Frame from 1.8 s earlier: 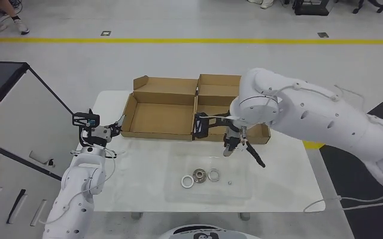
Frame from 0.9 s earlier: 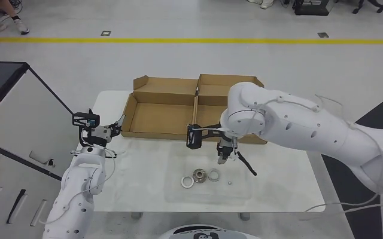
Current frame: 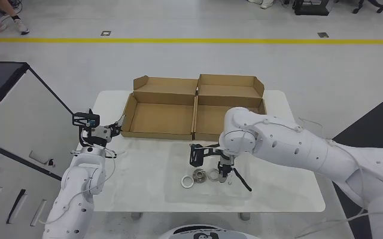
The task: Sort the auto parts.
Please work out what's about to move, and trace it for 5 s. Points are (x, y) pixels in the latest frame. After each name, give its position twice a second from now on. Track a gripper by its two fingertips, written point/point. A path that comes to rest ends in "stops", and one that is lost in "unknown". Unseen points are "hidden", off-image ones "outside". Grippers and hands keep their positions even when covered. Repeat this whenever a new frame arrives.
small metal nut: (230, 183) (230, 183) hidden hidden hidden hidden hidden hidden hidden hidden (217, 161)
robot's right gripper: (223, 184)/(222, 149) (224, 186)/(224, 151) (228, 193)/(227, 158) (229, 189)/(229, 171) (229, 187)/(229, 176) (229, 186)/(229, 179) (229, 182)/(229, 182) (228, 175)/(228, 174) (219, 169)/(219, 169) (213, 164)/(213, 163) (219, 160)/(219, 160)

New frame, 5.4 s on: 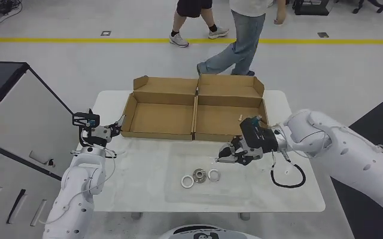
small metal nut: (216, 160) (215, 158) (214, 156) (212, 155) (219, 158) (225, 161) (268, 160) (288, 171) (233, 161) (269, 136) (276, 136)
robot's right gripper: (217, 159)/(217, 158) (216, 160)/(215, 159) (214, 155)/(214, 154) (215, 154)/(215, 153) (228, 159)/(228, 158) (228, 159)/(227, 158) (271, 156)/(270, 155) (307, 171)/(306, 170) (237, 157)/(236, 156) (271, 134)/(270, 133) (248, 133)/(247, 132)

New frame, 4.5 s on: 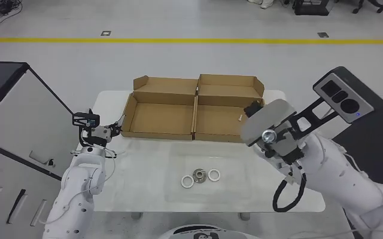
small metal nut: (269, 136) (276, 136) (283, 137) (285, 137) (269, 139) (269, 139) (257, 125) (210, 69) (226, 71) hidden hidden
robot's right gripper: (271, 134)/(270, 133) (248, 133)/(247, 132) (252, 129)/(251, 127) (282, 137)/(280, 135) (272, 137)/(271, 136) (272, 137)/(271, 136) (271, 136)/(270, 134) (210, 67)/(210, 67) (231, 72)/(231, 71) (235, 78)/(235, 78) (229, 74)/(229, 73)

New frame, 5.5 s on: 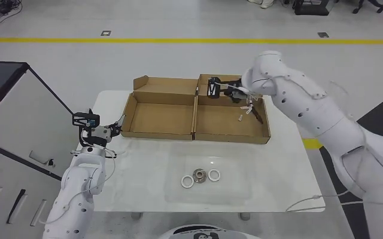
robot's right gripper: (229, 96)/(229, 96) (228, 109)/(228, 108) (227, 112)/(227, 111) (226, 116)/(225, 116) (226, 121)/(226, 120) (225, 122)/(225, 121) (226, 124)/(226, 122) (226, 131)/(224, 106) (221, 121)/(220, 93) (221, 126)/(217, 91) (250, 137)/(247, 96)

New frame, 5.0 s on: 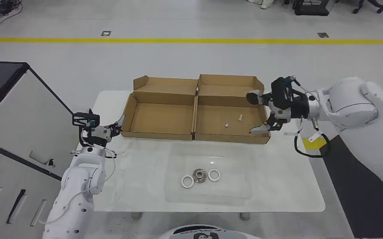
robot's left gripper: (88, 111)/(127, 116) (88, 111)/(127, 116) (88, 111)/(127, 116) (101, 107)/(139, 119) (134, 104)/(166, 129) (155, 112)/(180, 142) (154, 116)/(179, 146) (172, 125)/(192, 161) (190, 132)/(203, 170) (194, 141)/(203, 182) (201, 143)/(206, 184)
robot's right gripper: (250, 137)/(247, 96) (267, 138)/(266, 96) stops

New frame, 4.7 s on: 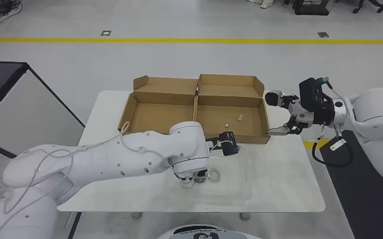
robot's left gripper: (195, 140)/(203, 180) (207, 145)/(210, 185) (217, 150)/(216, 189) (219, 151)/(219, 189) (217, 154)/(217, 185) (214, 159)/(215, 178) (215, 160)/(215, 178) (214, 163)/(214, 182) (213, 164)/(213, 179) (213, 166)/(213, 177) (214, 169)/(214, 170)

